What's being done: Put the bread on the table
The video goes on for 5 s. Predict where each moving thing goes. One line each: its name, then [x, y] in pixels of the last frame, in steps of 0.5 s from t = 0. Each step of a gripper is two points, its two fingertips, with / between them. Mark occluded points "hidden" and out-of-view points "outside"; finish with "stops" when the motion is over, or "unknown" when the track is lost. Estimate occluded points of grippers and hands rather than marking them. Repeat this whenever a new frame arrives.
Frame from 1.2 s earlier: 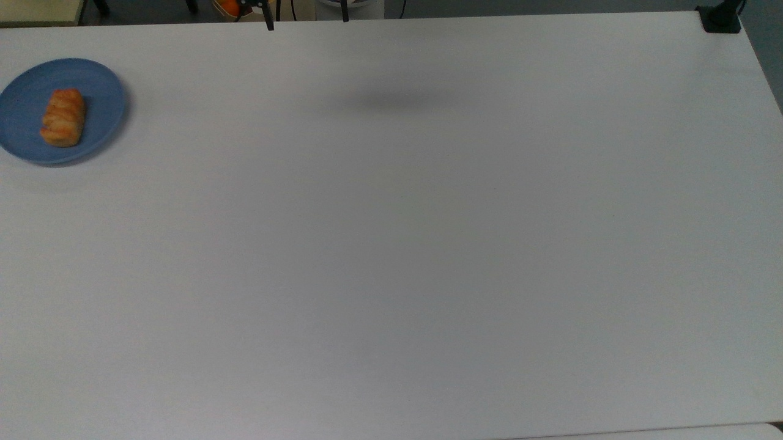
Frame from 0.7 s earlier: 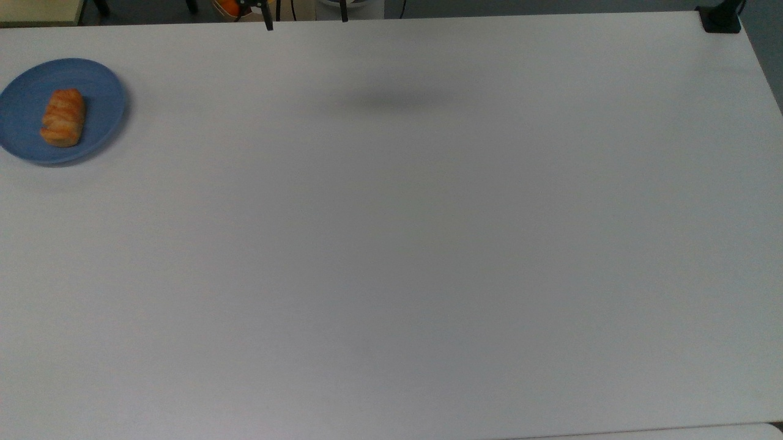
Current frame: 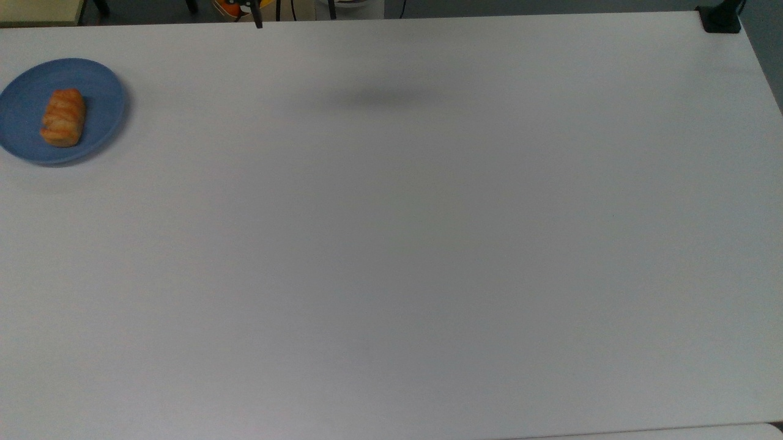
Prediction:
golden bread roll: [64, 117] [64, 117] [64, 117] [64, 117] [64, 117] [64, 117] [64, 117] [66, 95] [153, 53] [300, 27] [462, 31]
gripper: [262, 24]/[329, 16] [218, 36]/[281, 28] [84, 45]/[146, 44] [18, 74]/[80, 81] [25, 98]/[82, 106] [39, 110]/[78, 115] [57, 114]/[64, 115] [56, 97]/[61, 98] [120, 28]/[125, 28] [305, 22]/[311, 21] [461, 23]/[466, 22]

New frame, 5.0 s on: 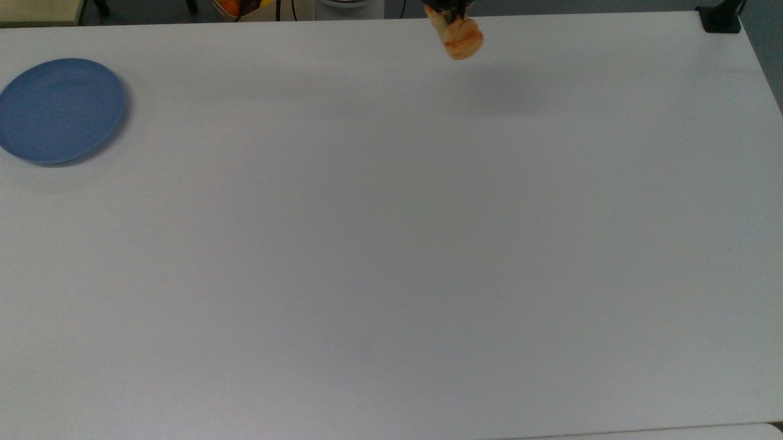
golden bread roll: [453, 29] [533, 50] [568, 74] [566, 89] [558, 95] stops
gripper: [450, 22]/[455, 21] [546, 45]/[551, 44] [568, 73]/[572, 71] [566, 88]/[569, 87] [552, 92]/[579, 84] [544, 89]/[585, 77] [505, 45]/[555, 41] outside outside outside [289, 39]/[355, 29]

